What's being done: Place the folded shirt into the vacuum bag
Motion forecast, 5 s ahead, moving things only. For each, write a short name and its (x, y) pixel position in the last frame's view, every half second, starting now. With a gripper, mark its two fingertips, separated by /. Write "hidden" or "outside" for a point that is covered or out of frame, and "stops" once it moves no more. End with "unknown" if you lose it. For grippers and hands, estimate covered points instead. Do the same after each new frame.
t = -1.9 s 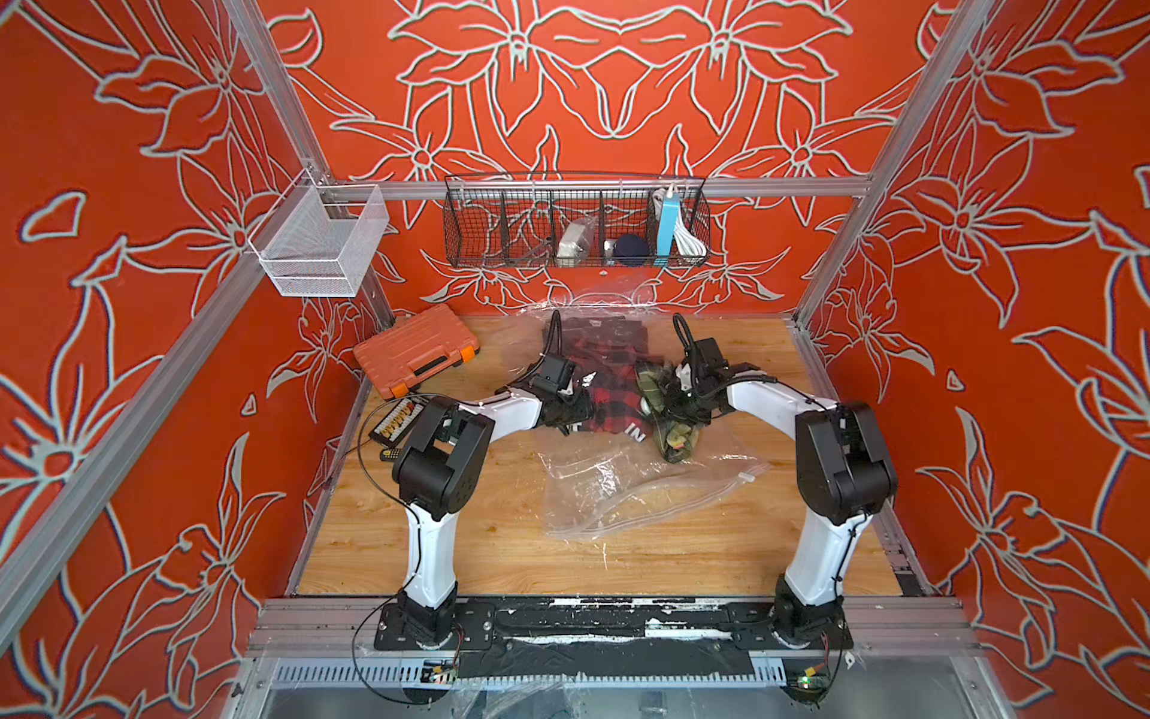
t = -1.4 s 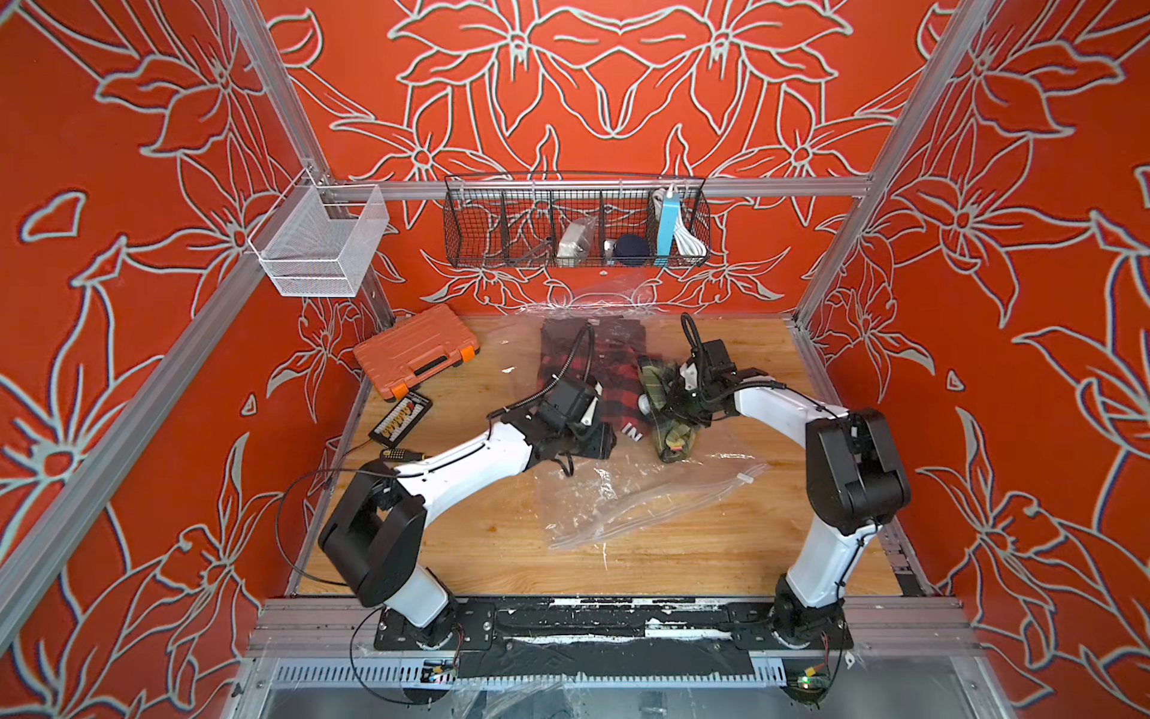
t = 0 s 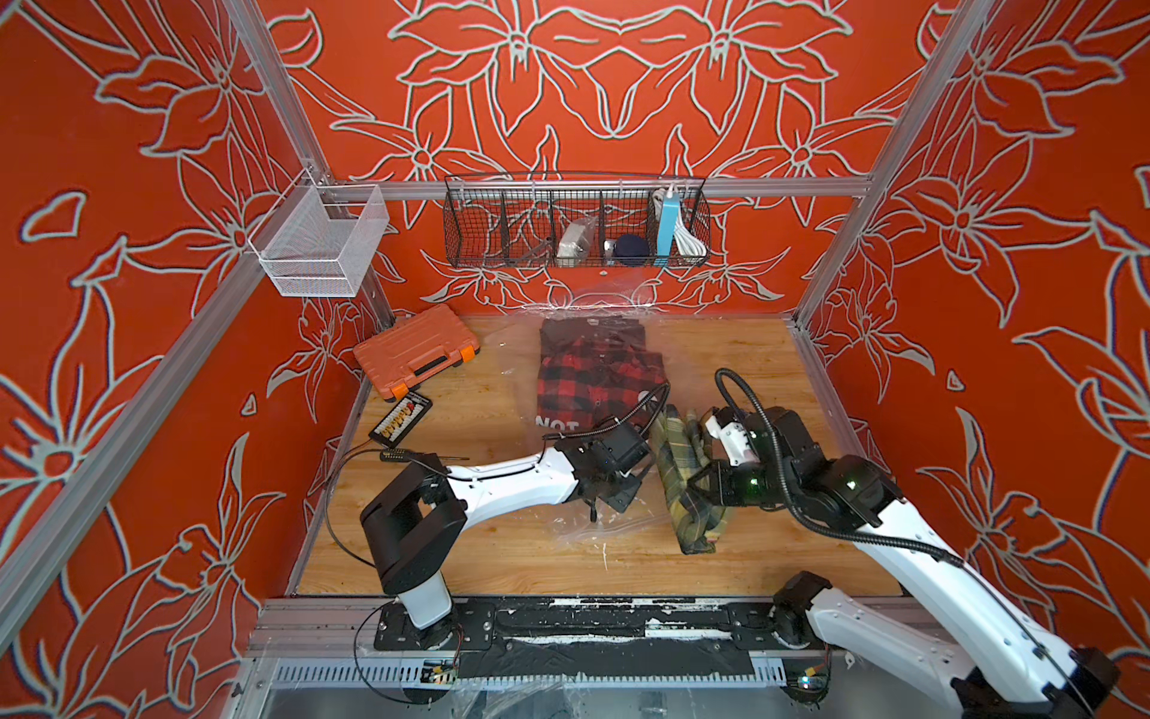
yellow-green plaid shirt: (686, 480) (667, 514) (670, 523) (654, 523) (663, 502) (654, 494) (650, 489) (641, 493) (651, 493) (659, 494) (659, 498)
clear vacuum bag: (602, 421) (602, 410) (607, 397) (607, 397) (607, 408) (607, 408) (607, 408) (607, 408) (611, 409) stops
robot's left gripper: (621, 485)/(621, 485) (624, 453)/(624, 453) (641, 424)/(641, 424) (637, 424)/(637, 424) (639, 446)/(639, 446) (640, 441)/(640, 441) (641, 440)/(641, 440) (639, 441)/(639, 441) (655, 437)/(655, 437) (659, 459)/(659, 459) (660, 464)/(660, 464)
robot's right gripper: (689, 485)/(694, 485) (663, 516)/(668, 515) (675, 530)/(680, 528) (656, 522)/(660, 520) (659, 497)/(664, 495) (646, 491)/(651, 489) (641, 479)/(647, 477) (663, 489)/(696, 480) (667, 494)/(698, 492) (703, 483)/(733, 486) (700, 517)/(732, 524)

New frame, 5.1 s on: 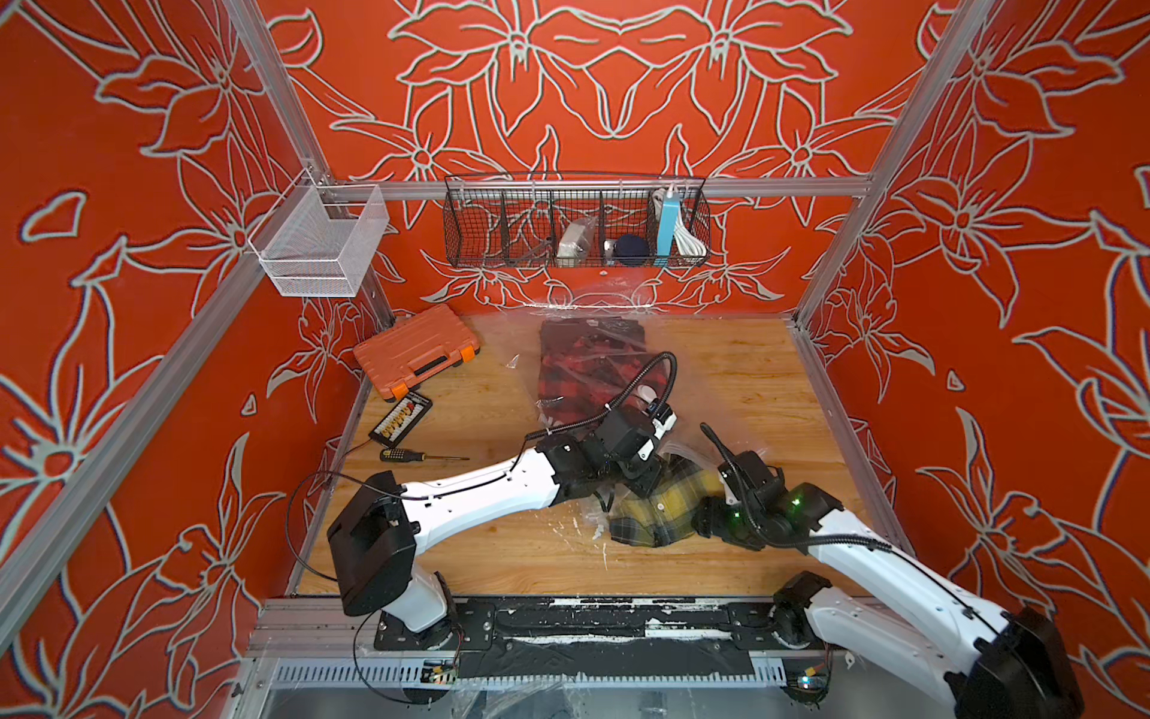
yellow-green plaid shirt: (659, 498) (649, 489) (638, 466) (621, 445) (616, 439) (622, 444) (624, 446) (624, 446) (624, 446) (626, 414) (631, 362)
clear vacuum bag: (618, 412) (618, 415) (615, 417) (612, 417) (612, 419) (615, 421) (617, 422) (618, 422) (617, 421) (621, 390) (630, 348)
red and black plaid shirt: (598, 376) (598, 376) (597, 372) (595, 366) (595, 365) (595, 367) (595, 367) (595, 367) (595, 367) (600, 361) (606, 339)
robot's left gripper: (662, 465)/(662, 465) (666, 474)/(666, 474) (665, 472)/(665, 472) (671, 482)/(671, 482) (657, 488)/(658, 488) (631, 502)/(646, 513) (543, 519)/(566, 518) (563, 537)/(579, 531) (574, 531)/(575, 530) (560, 434)/(560, 434) (558, 362)/(558, 362)
robot's right gripper: (693, 524)/(723, 533) (665, 502)/(670, 506) (656, 474)/(660, 477) (650, 471)/(653, 472) (645, 468)/(668, 480) (702, 468)/(731, 478) (748, 443)/(776, 464) (734, 444)/(748, 461) (731, 454)/(734, 457) (749, 375)/(749, 375) (768, 297)/(768, 297)

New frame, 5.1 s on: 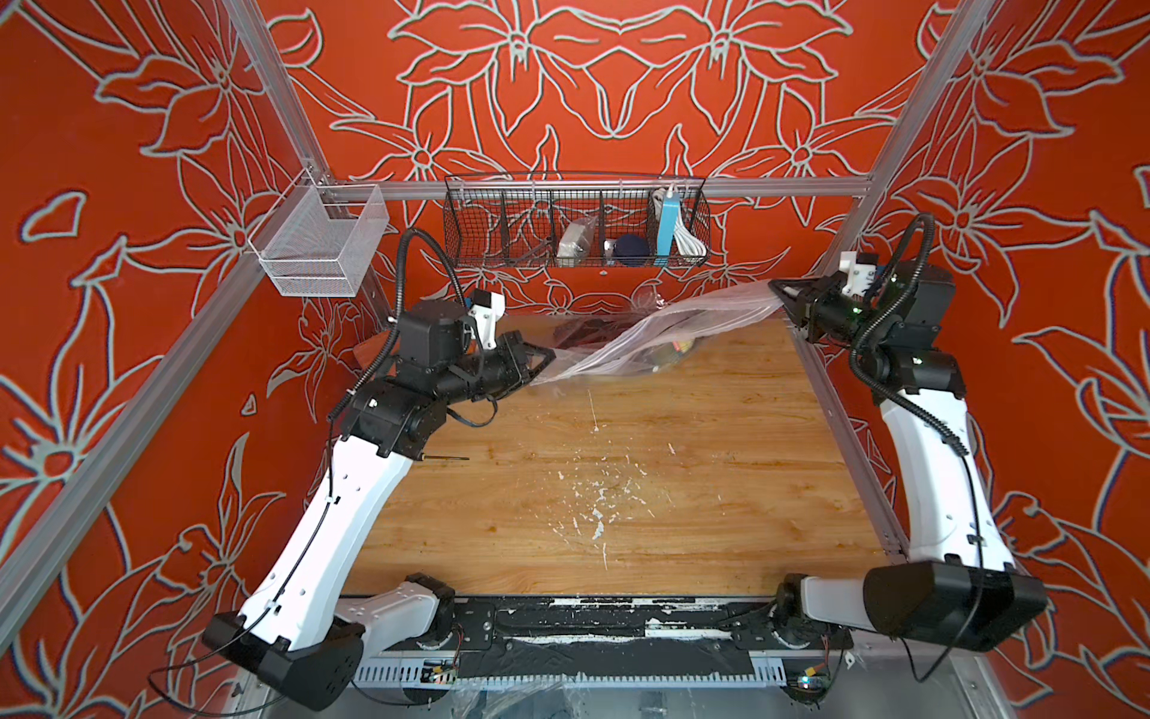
yellow-green plaid shirt: (632, 351) (628, 382) (628, 429) (634, 449) (640, 469) (631, 468) (606, 448) (600, 441) stops
clear vacuum bag: (632, 340) (630, 364) (629, 407) (635, 436) (642, 465) (641, 466) (622, 446) (615, 440) stops
red and black plaid shirt: (607, 334) (615, 352) (624, 370) (626, 374) (627, 377) (626, 375) (612, 362) stops
robot's left gripper: (553, 353)/(553, 353) (550, 357)/(550, 357) (547, 474)/(551, 472) (533, 443)/(549, 438) (599, 496)/(615, 496) (589, 482)/(603, 481) (575, 437)/(590, 435) (588, 493)/(605, 496) (616, 494)/(637, 507) (648, 490)/(673, 515) (661, 502)/(685, 529)
robot's right gripper: (771, 283)/(771, 283) (767, 290)/(767, 290) (738, 421)/(739, 423) (761, 396)/(787, 409) (710, 476)/(732, 482) (680, 487)/(695, 494) (635, 450)/(648, 459) (673, 476)/(692, 482) (720, 495)/(752, 516) (724, 519)/(759, 547) (731, 516)/(768, 547)

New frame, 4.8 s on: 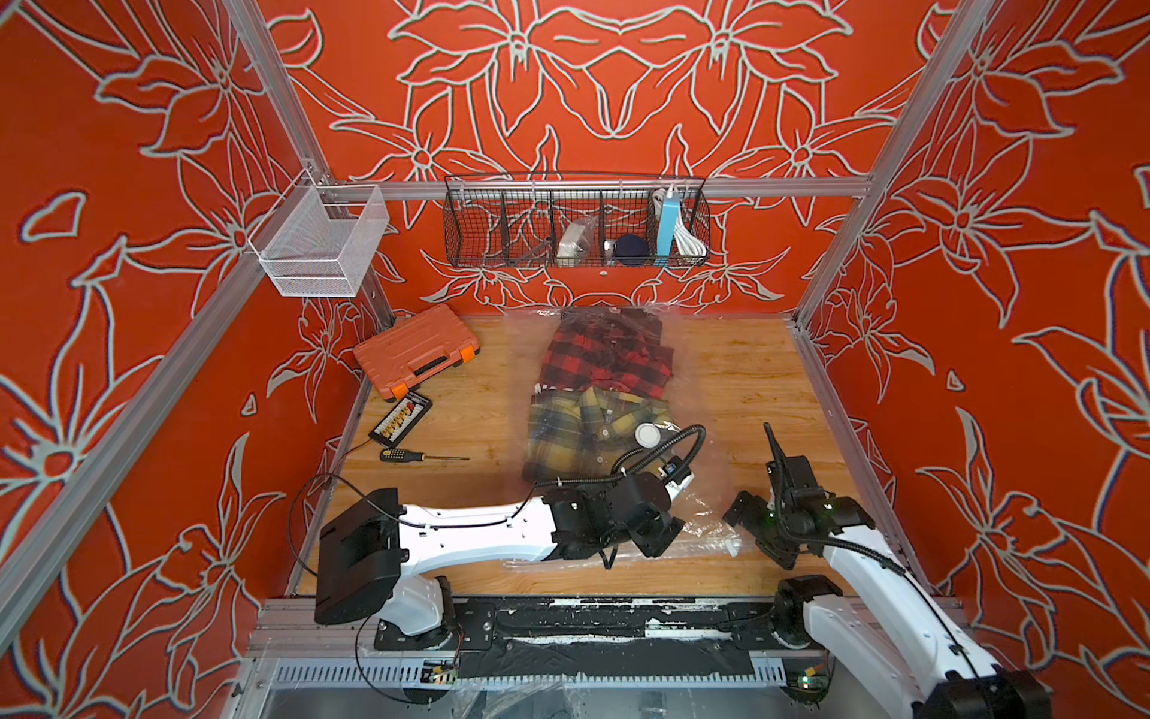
clear vacuum bag: (611, 440) (609, 440) (602, 438) (600, 437) (597, 437) (595, 437) (595, 437) (589, 431) (584, 422) stops
robot's left gripper: (658, 497)/(682, 524) (663, 507)/(686, 534) (672, 510)/(691, 542) (668, 509)/(687, 535) (657, 503)/(674, 539) (666, 516)/(677, 554) (673, 509)/(676, 519) (653, 480)/(653, 480) (641, 472)/(641, 472) (645, 481)/(645, 481) (644, 484)/(644, 484)
robot's right gripper: (727, 518)/(763, 547) (722, 512)/(755, 541) (710, 490)/(732, 516) (703, 513)/(727, 534) (702, 503)/(702, 503) (701, 487)/(701, 487) (700, 479)/(700, 479) (719, 423)/(733, 435) (704, 450)/(725, 435) (671, 461)/(680, 437) (666, 447)/(676, 418)

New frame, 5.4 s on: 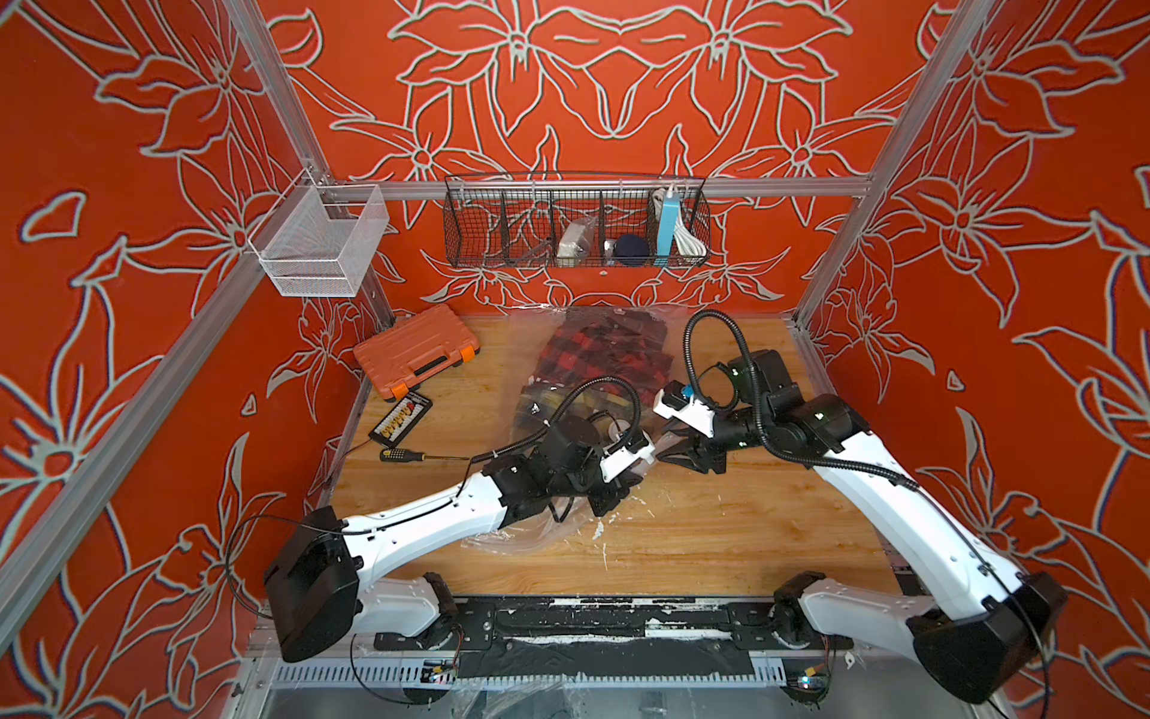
robot's left gripper: (641, 480)/(641, 480) (639, 480)/(639, 480) (636, 478)/(636, 478) (646, 444)/(656, 460) (648, 445)/(657, 458) (645, 455)/(652, 465) (649, 452)/(652, 456) (649, 448)/(650, 449) (633, 459)/(634, 460) (627, 465)/(628, 467) (631, 468)/(631, 469)
robot's right gripper: (656, 458)/(660, 435) (653, 458)/(654, 448) (654, 453)/(654, 453) (655, 452)/(655, 452) (657, 451)/(657, 451) (655, 451)/(655, 451) (655, 451)/(655, 451) (663, 441)/(663, 441) (673, 434)/(673, 434) (671, 442)/(674, 434) (668, 446)/(671, 437)

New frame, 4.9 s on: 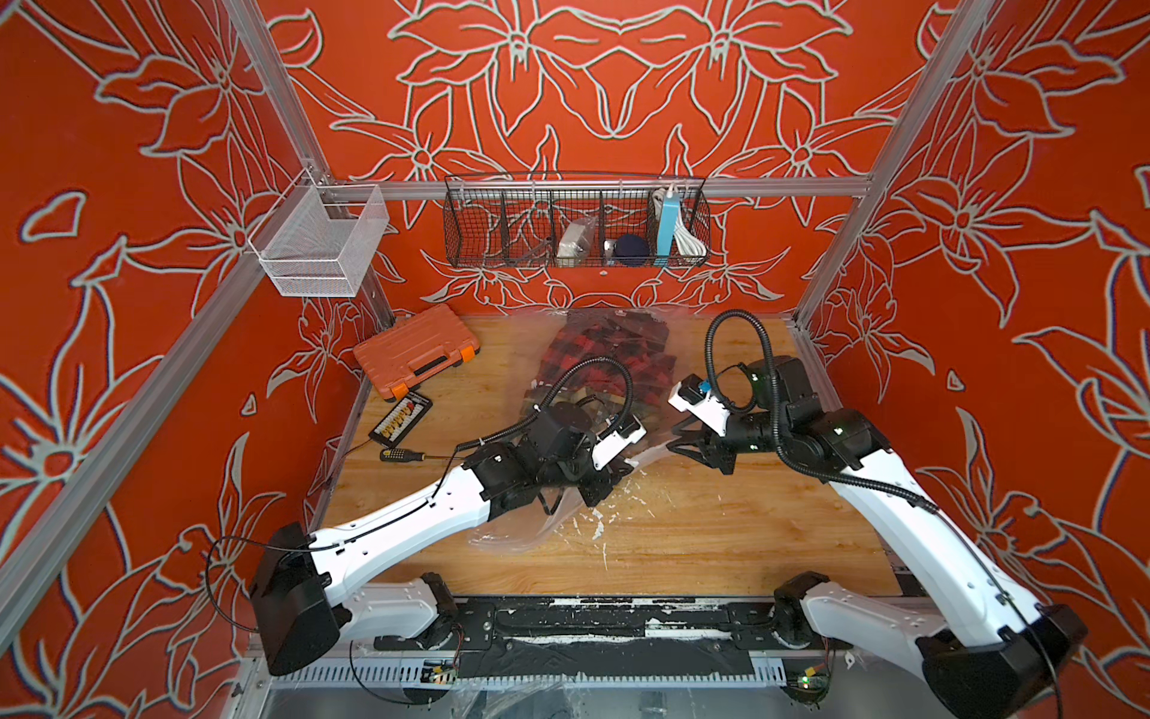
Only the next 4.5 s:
robot's left gripper: (631, 468)/(632, 469) (620, 460)/(630, 475) (632, 449)/(640, 459) (633, 452)/(634, 453) (631, 448)/(631, 449) (629, 445)/(630, 447) (623, 448)/(624, 449) (621, 447)/(621, 448) (605, 451)/(606, 452) (611, 453)/(611, 454)
robot's right gripper: (667, 447)/(671, 434) (667, 442)/(667, 442) (667, 440)/(667, 440) (668, 434)/(668, 434) (672, 428)/(672, 428) (675, 424)/(675, 424) (684, 419)/(684, 419) (697, 411)/(697, 411) (703, 434)/(713, 411) (664, 443)/(671, 407)

